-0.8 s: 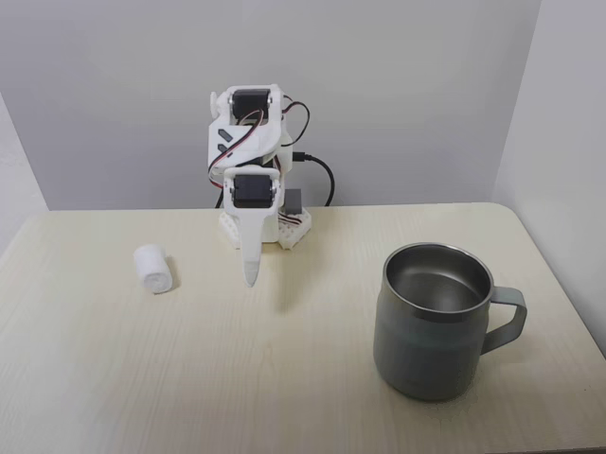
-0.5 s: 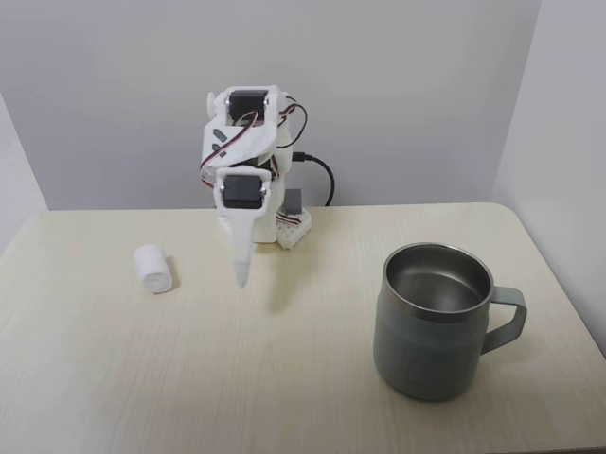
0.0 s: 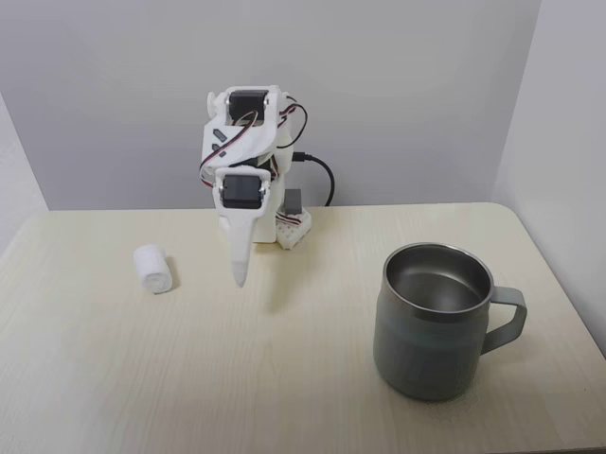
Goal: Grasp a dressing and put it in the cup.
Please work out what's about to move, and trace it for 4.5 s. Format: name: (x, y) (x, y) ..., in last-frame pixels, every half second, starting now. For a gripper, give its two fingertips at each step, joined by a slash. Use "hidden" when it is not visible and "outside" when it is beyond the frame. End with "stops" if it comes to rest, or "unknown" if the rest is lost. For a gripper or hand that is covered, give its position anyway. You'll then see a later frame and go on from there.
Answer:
white gauze roll: (152, 269) (152, 269) (152, 269) (154, 270) (157, 265) (151, 237) (167, 202) (297, 202) (405, 233) hidden
white robot gripper: (240, 287)/(241, 277) (163, 260)/(187, 244) (87, 234)/(133, 210) (119, 271)/(151, 238) (144, 285)/(162, 257) (138, 251)/(151, 233) (151, 217)/(163, 204) (291, 222)/(289, 206) (411, 252)/(397, 234) (454, 275)/(415, 257)

